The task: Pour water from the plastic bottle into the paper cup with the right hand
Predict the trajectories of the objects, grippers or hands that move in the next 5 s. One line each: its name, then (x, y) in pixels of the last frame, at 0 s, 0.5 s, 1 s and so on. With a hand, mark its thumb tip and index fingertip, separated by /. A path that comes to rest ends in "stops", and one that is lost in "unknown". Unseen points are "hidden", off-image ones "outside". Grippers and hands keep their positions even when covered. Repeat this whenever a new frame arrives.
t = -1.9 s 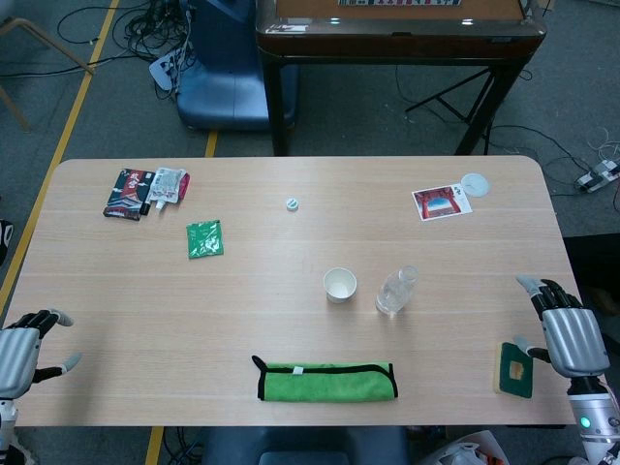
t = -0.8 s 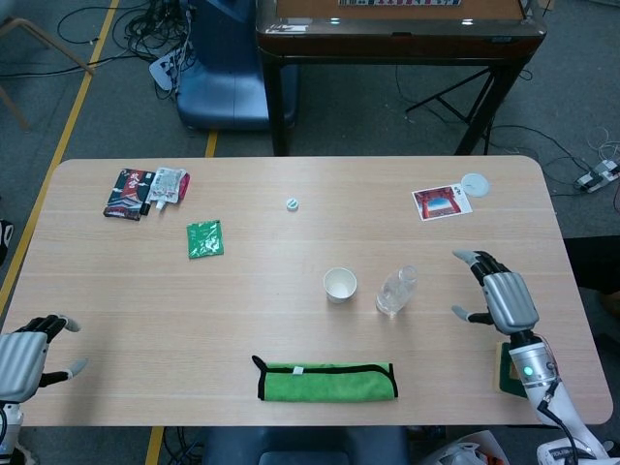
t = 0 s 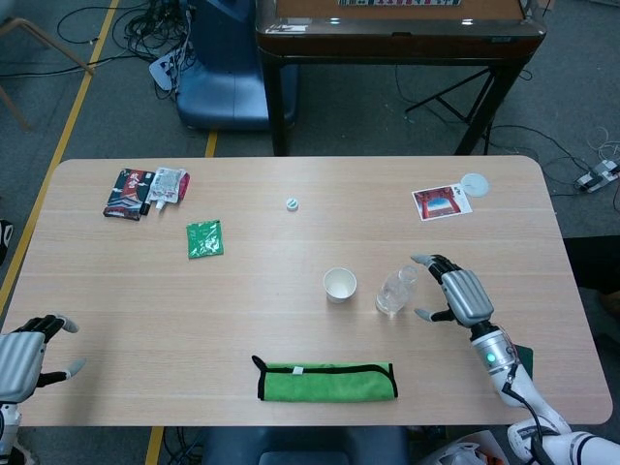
clear plastic bottle: (395, 292) (395, 292) (394, 292) (390, 293) (386, 295) (385, 296) (387, 297) (395, 289) (413, 274) (415, 264) (412, 258)
left robot hand: (85, 359)/(77, 330) (85, 359)/(77, 330) (86, 359)/(78, 330) (85, 359)/(78, 330) (87, 360)/(79, 330) (86, 360)/(78, 330) (85, 359)/(77, 331) (82, 358)/(74, 335) (80, 357)/(71, 336) (76, 356)/(64, 334) (71, 354)/(59, 333)
right robot hand: (415, 310)/(411, 257) (405, 308)/(400, 258) (395, 310)/(390, 263) (388, 313)/(382, 268) (382, 315)/(376, 271) (379, 317)/(374, 275) (382, 317)/(381, 278) (388, 307)/(390, 269) (406, 294)/(406, 257) (416, 282)/(410, 243) (418, 276)/(409, 238)

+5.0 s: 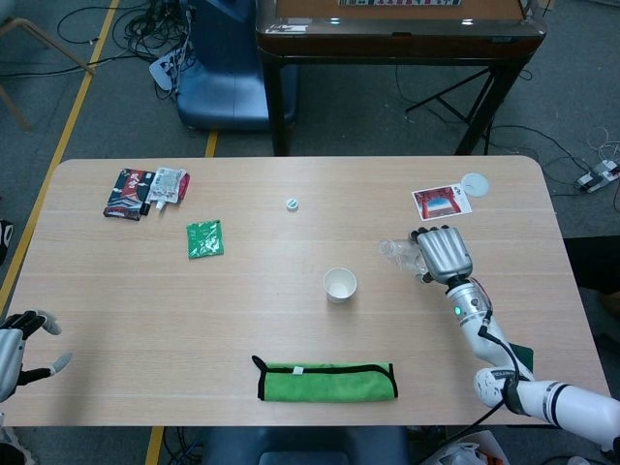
clear plastic bottle: (412, 258) (407, 258) (401, 258) (396, 258) (398, 258) (401, 259) (400, 258) (401, 257) (401, 257) (399, 258) (394, 263)
left robot hand: (71, 354)/(59, 333) (67, 352)/(54, 332) (63, 351)/(49, 332) (60, 351)/(46, 332) stops
right robot hand: (418, 276)/(409, 238) (416, 276)/(403, 239) (412, 274)/(398, 238) (407, 272)/(392, 237) (405, 272)/(390, 237) (405, 273)/(391, 239) (403, 273)/(389, 239) (402, 273)/(389, 238) (401, 273)/(388, 238) (400, 274)/(387, 239) (398, 278)/(386, 243)

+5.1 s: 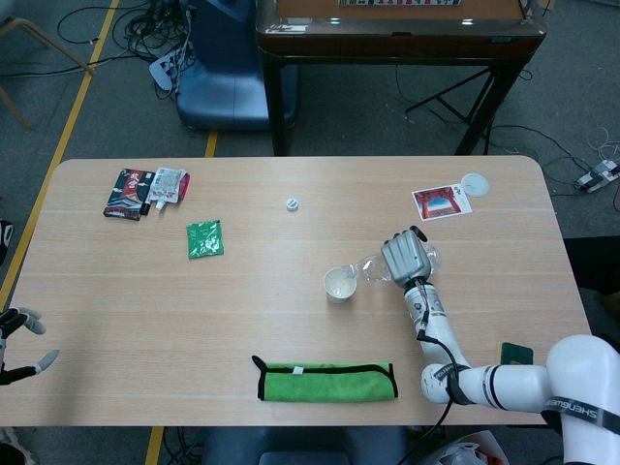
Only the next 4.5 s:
left robot hand: (58, 351)/(44, 332) (59, 351)/(46, 333) (62, 352)/(48, 333) (65, 352)/(51, 334) (66, 353)/(52, 335) (67, 353)/(53, 335) (68, 353)/(56, 336) (77, 356)/(65, 338) (85, 361)/(73, 342) (89, 362)/(77, 344)
right robot hand: (397, 279)/(386, 244) (393, 278)/(382, 244) (391, 278)/(387, 239) (390, 280)/(398, 240) (388, 285)/(398, 247) (393, 290)/(401, 249) (404, 291)/(404, 245) (446, 303)/(445, 252) (505, 328)/(504, 274) (530, 345)/(533, 289)

